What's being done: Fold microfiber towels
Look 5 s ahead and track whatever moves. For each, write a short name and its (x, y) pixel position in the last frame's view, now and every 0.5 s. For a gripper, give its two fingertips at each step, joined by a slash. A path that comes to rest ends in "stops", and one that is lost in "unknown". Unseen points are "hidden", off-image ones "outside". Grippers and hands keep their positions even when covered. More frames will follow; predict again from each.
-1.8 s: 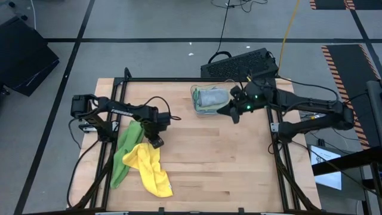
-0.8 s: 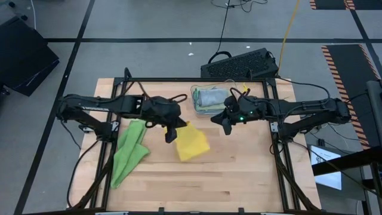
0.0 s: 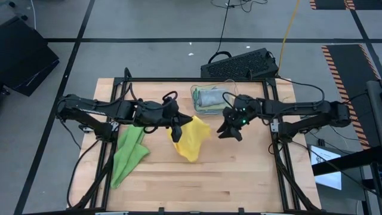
yellow microfiber towel: (189, 137) (194, 134) (198, 133) (204, 134) (212, 136) (213, 128) (212, 123) (213, 121) (211, 126) (208, 131) (208, 131)
robot's left gripper: (193, 119)/(193, 119) (193, 117)/(193, 117) (195, 115)/(195, 115) (182, 109)/(185, 114) (194, 119)/(197, 125) (207, 132)/(212, 144) (209, 120)/(215, 129) (211, 117)/(214, 122) (209, 120)/(209, 120) (196, 128)/(197, 129) (196, 129)/(196, 129)
robot's right gripper: (218, 137)/(217, 133) (212, 128)/(212, 122) (210, 128)/(210, 128) (221, 134)/(221, 134) (217, 120)/(217, 120) (210, 115)/(210, 115) (212, 104)/(212, 104) (213, 101)/(213, 101) (211, 107)/(211, 108) (211, 129)/(212, 125) (219, 138)/(220, 133)

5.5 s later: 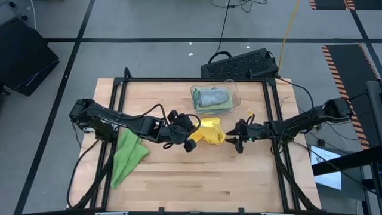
yellow microfiber towel: (207, 131) (207, 131) (207, 131) (210, 133) (203, 167) (207, 157) (208, 148) (208, 151) (207, 154) (207, 145) (201, 149)
robot's left gripper: (196, 127)/(196, 127) (196, 127)/(196, 127) (196, 126)/(196, 126) (199, 141)/(199, 141) (191, 172)/(191, 173) (183, 142)/(183, 143) (183, 126)/(183, 126) (190, 163)/(190, 163) (179, 132)/(179, 133) (187, 156)/(187, 156) (172, 128)/(172, 129)
robot's right gripper: (225, 140)/(226, 134) (221, 140)/(222, 136) (220, 137)/(220, 137) (222, 141)/(222, 141) (239, 140)/(239, 140) (237, 144)/(237, 144) (232, 126)/(232, 126) (233, 141)/(233, 141) (233, 135)/(233, 135) (232, 126)/(232, 126) (227, 131)/(227, 131)

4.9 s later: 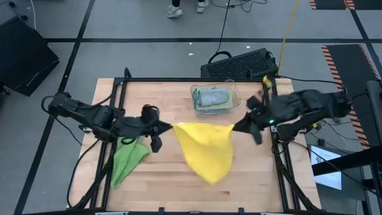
yellow microfiber towel: (206, 149) (183, 146) (202, 148) (202, 157) (205, 170) (197, 154) (195, 153) (195, 156) stops
robot's left gripper: (174, 127)/(174, 127) (181, 135)/(181, 136) (176, 139)/(176, 139) (177, 163)/(176, 163) (171, 132)/(171, 132) (174, 122)/(174, 122) (174, 130)/(174, 130) (169, 141)/(169, 141) (169, 150)/(169, 151) (169, 148)/(169, 148) (165, 137)/(165, 138)
robot's right gripper: (231, 129)/(231, 129) (223, 135)/(223, 135) (223, 127)/(223, 127) (240, 154)/(240, 154) (239, 159)/(239, 159) (224, 135)/(224, 135) (224, 138)/(224, 138) (224, 152)/(224, 152) (221, 164)/(221, 164) (221, 169)/(221, 169) (220, 169)/(220, 169)

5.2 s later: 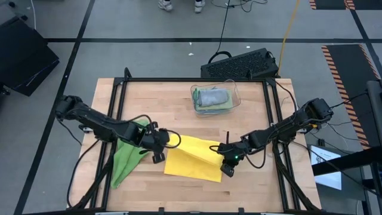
robot's left gripper: (166, 143)/(166, 143) (166, 149)/(166, 150) (167, 153)/(167, 154) (164, 155)/(165, 159) (167, 159)/(167, 164) (166, 162)/(167, 170) (166, 163)/(166, 172) (168, 162)/(167, 171) (168, 166)/(167, 171) (167, 169)/(167, 171) (167, 170)/(167, 170)
robot's right gripper: (221, 170)/(221, 170) (222, 174)/(222, 174) (221, 178)/(222, 176) (226, 177)/(227, 175) (226, 171)/(226, 168) (224, 177)/(223, 173) (219, 173)/(219, 168) (214, 168)/(216, 165) (214, 169)/(214, 166) (217, 180)/(217, 176) (214, 181)/(214, 179)

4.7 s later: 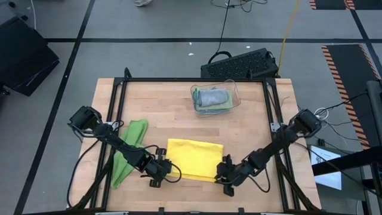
robot's left gripper: (167, 170)/(167, 171) (167, 170)/(167, 171) (167, 170)/(167, 172) (167, 170)/(167, 172) (167, 170)/(167, 172) (167, 171)/(167, 173) (167, 172)/(166, 173) (167, 172)/(167, 173) (168, 172)/(168, 173) (172, 174)/(172, 175) (175, 172)/(175, 173)
robot's right gripper: (215, 182)/(215, 179) (214, 181)/(215, 179) (216, 178)/(216, 174) (214, 177)/(214, 174) (215, 176)/(215, 176) (217, 182)/(217, 180) (215, 181)/(215, 178) (215, 183)/(215, 180) (216, 182)/(216, 178) (214, 183)/(214, 178) (206, 178)/(207, 173)

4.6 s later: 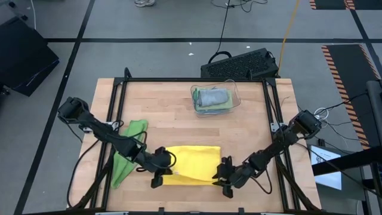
robot's left gripper: (172, 174)/(172, 174) (173, 175)/(173, 175) (168, 178)/(167, 180) (164, 179)/(164, 182) (162, 179)/(162, 182) (162, 179)/(162, 182) (160, 179)/(160, 182) (160, 178)/(160, 182) (160, 177)/(160, 181) (163, 174)/(163, 177) (167, 162)/(169, 167)
robot's right gripper: (212, 183)/(213, 179) (206, 177)/(207, 173) (207, 175)/(208, 170) (215, 189)/(215, 184) (216, 190)/(216, 185) (215, 187)/(215, 187) (216, 189)/(216, 187) (214, 193)/(213, 189) (217, 187)/(217, 187) (229, 172)/(229, 172) (227, 163)/(227, 162)

